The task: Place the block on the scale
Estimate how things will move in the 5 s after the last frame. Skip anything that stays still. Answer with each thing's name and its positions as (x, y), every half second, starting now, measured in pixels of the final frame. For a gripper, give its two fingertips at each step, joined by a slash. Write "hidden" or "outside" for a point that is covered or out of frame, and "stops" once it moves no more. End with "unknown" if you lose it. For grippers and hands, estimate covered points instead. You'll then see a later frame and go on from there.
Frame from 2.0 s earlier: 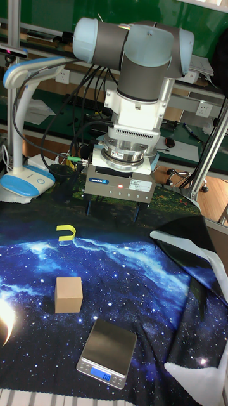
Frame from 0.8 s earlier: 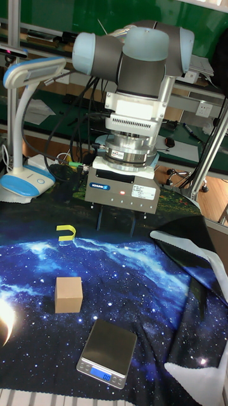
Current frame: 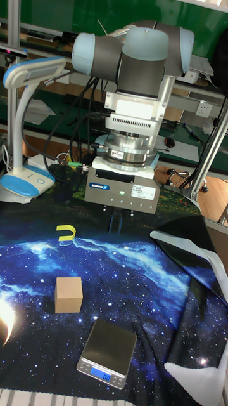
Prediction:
parallel gripper: (110, 232)/(119, 234) (110, 232)/(114, 233) (109, 232)/(114, 233) (110, 232)/(114, 233) (111, 232)/(115, 233) (111, 233)/(116, 233) (112, 233)/(116, 234) (112, 233)/(116, 234) (112, 234)/(116, 234) (109, 233)/(113, 234) (107, 233)/(111, 234)

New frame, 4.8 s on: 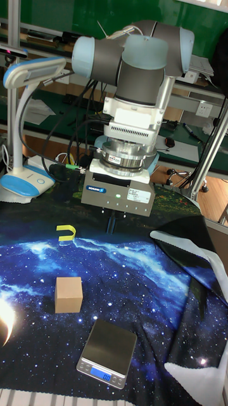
parallel gripper: (107, 233)/(112, 234) (106, 232)/(110, 233) (105, 232)/(110, 232) (108, 232)/(112, 233) (110, 233)/(114, 234) (108, 231)/(113, 231) (102, 225)/(106, 226) (96, 216)/(101, 216) (96, 214)/(100, 215) (99, 219)/(103, 220) (102, 224)/(107, 225)

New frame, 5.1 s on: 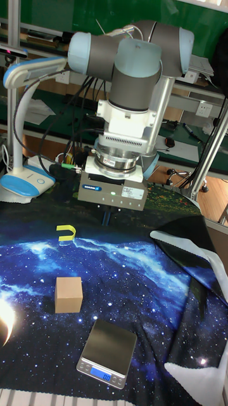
parallel gripper: (103, 225)/(107, 225) (102, 225)/(106, 225) (101, 225)/(105, 225) (100, 225)/(105, 225) (102, 225)/(106, 225) (106, 224)/(110, 225) (104, 225)/(109, 226) (104, 226)/(108, 226) (104, 226)/(109, 226) (105, 226)/(109, 227) (105, 232)/(112, 233)

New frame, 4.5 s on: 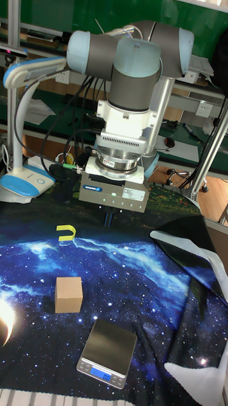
parallel gripper: (105, 226)/(109, 227) (105, 232)/(112, 233) (105, 239)/(115, 239) (97, 248)/(113, 249) (79, 262)/(103, 264) (66, 273)/(97, 275) (57, 282)/(94, 283) (50, 289)/(92, 289) (49, 293)/(90, 291) (48, 294)/(87, 293) (47, 296)/(85, 295)

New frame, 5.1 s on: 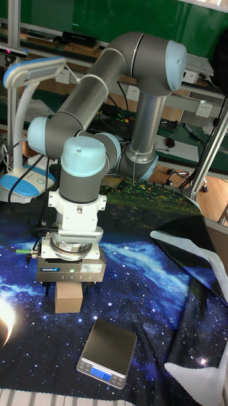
tan cube block: (69, 295) (68, 295) (68, 295) (70, 291) (75, 284) (83, 272) (98, 275) (108, 288) (114, 301) (113, 308) (113, 314)
parallel gripper: (47, 296)/(85, 295) (50, 297)/(83, 297) (53, 297)/(82, 299) (56, 293)/(84, 295) (60, 284)/(90, 288) (68, 272)/(98, 276) (83, 273)/(114, 278) (92, 286)/(123, 291) (99, 299)/(130, 304) (98, 307)/(130, 311) (96, 312)/(131, 317)

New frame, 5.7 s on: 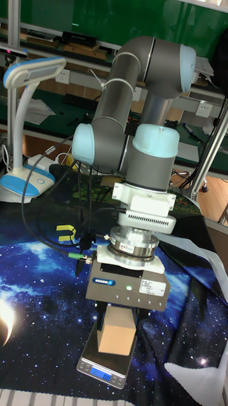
tan cube block: (116, 330) (111, 321) (106, 312) (106, 306) (108, 300) (110, 309) (112, 318) (113, 323) (111, 322) (108, 322) (103, 323)
parallel gripper: (99, 330)/(136, 334) (95, 320)/(129, 325) (90, 310)/(123, 315) (91, 304)/(122, 310) (93, 298)/(124, 304) (94, 307)/(126, 313) (97, 316)/(129, 322) (98, 321)/(130, 327) (96, 321)/(127, 326) (93, 321)/(125, 326) (88, 321)/(120, 327)

